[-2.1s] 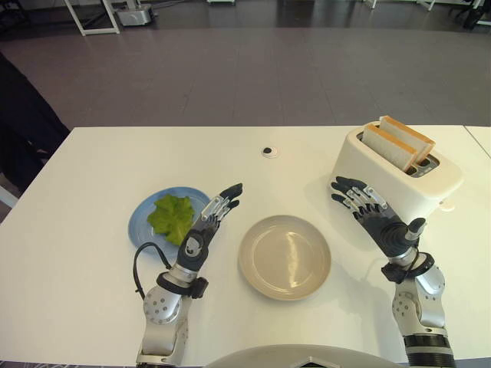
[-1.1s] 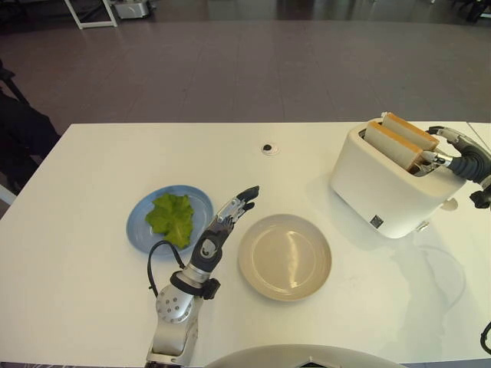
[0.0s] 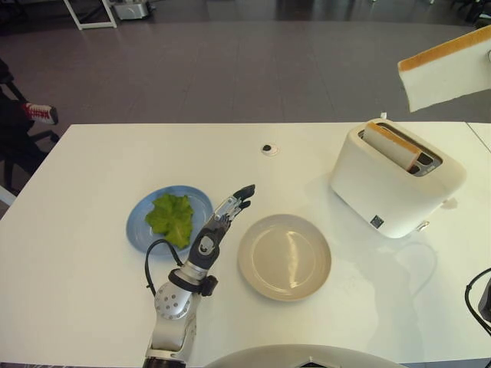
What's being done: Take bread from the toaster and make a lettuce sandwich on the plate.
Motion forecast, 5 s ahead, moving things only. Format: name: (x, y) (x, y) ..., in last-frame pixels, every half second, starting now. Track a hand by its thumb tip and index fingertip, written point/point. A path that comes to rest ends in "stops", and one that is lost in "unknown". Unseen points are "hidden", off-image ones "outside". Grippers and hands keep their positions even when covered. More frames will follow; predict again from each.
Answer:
white bread slice: (450, 69) (330, 189) (277, 241) (275, 244) (275, 244) (280, 251) (283, 255) stops
green lettuce leaf: (171, 219) (171, 219) (171, 219) (171, 219) (171, 219) (171, 219) (171, 219) (168, 219) (167, 219) (221, 224) (276, 232)
left robot hand: (206, 243)/(254, 186) (199, 241)/(247, 180) (195, 239)/(243, 176) (202, 240)/(243, 178) (206, 241)/(245, 179) (206, 241)/(245, 180) (216, 233)/(234, 178) (194, 228)/(191, 193) (170, 227)/(168, 206) (214, 230)/(221, 210) (270, 243)/(278, 215)
right robot hand: (489, 56)/(489, 46) (353, 173)/(352, 159) (305, 199)/(289, 197) (307, 255)/(272, 231) (309, 309)/(269, 268) (317, 317)/(274, 278) (323, 293)/(273, 245) (339, 258)/(294, 210) (348, 245)/(310, 202) (353, 237)/(316, 192) (356, 228)/(321, 184)

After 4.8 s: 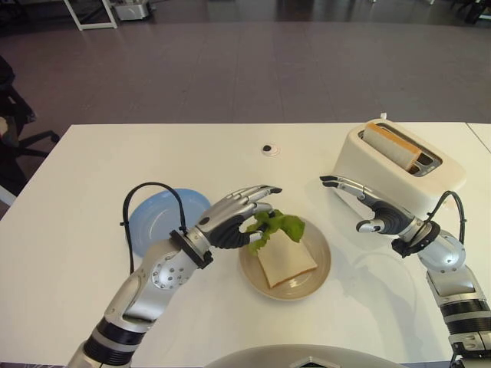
white bread slice: (391, 150) (391, 150) (391, 150) (391, 150) (391, 150) (392, 150) (410, 113) (366, 139) (297, 239) (285, 248) (285, 249)
green lettuce leaf: (275, 229) (278, 237) (279, 242) (277, 244) (275, 245) (275, 245) (275, 245) (275, 245) (275, 245) hidden hidden
left robot hand: (262, 235)/(272, 212) (281, 256)/(286, 220) (292, 275)/(295, 232) (294, 289)/(299, 246) (284, 283)/(290, 230) (247, 258)/(254, 196) (225, 250)/(235, 192) (233, 255)/(239, 194) (255, 273)/(260, 205) (281, 309)/(290, 240) (288, 323)/(300, 258)
right robot hand: (357, 228)/(322, 183) (355, 229)/(319, 185) (353, 230)/(317, 186) (352, 231)/(316, 186) (366, 203)/(343, 155) (391, 159)/(391, 117) (427, 111)/(432, 96) (389, 120)/(387, 105) (301, 216)/(294, 202) (286, 227)/(281, 212) (286, 231)/(282, 216)

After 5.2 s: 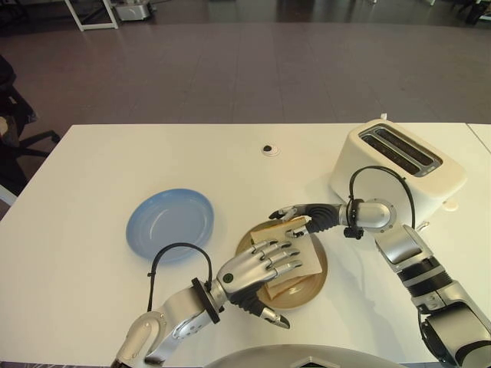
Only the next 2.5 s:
white bread slice: (278, 266) (277, 263) (275, 260) (274, 258) (278, 193) (280, 176)
white bread slice: (286, 251) (283, 248) (279, 245) (278, 244) (282, 182) (282, 163)
green lettuce leaf: hidden hidden (262, 248) (262, 248) (266, 185) (268, 166)
beige plate: (281, 264) (278, 261) (275, 257) (274, 256) (276, 192) (277, 175)
left robot hand: (289, 326)/(302, 264) (268, 327)/(279, 282) (246, 328)/(256, 301) (229, 330)/(237, 313) (252, 226)/(255, 219) (268, 229)/(269, 200)
right robot hand: (287, 234)/(282, 219) (314, 268)/(308, 247) (342, 302)/(334, 275) (326, 326)/(318, 312) (294, 237)/(292, 226) (286, 227)/(290, 195)

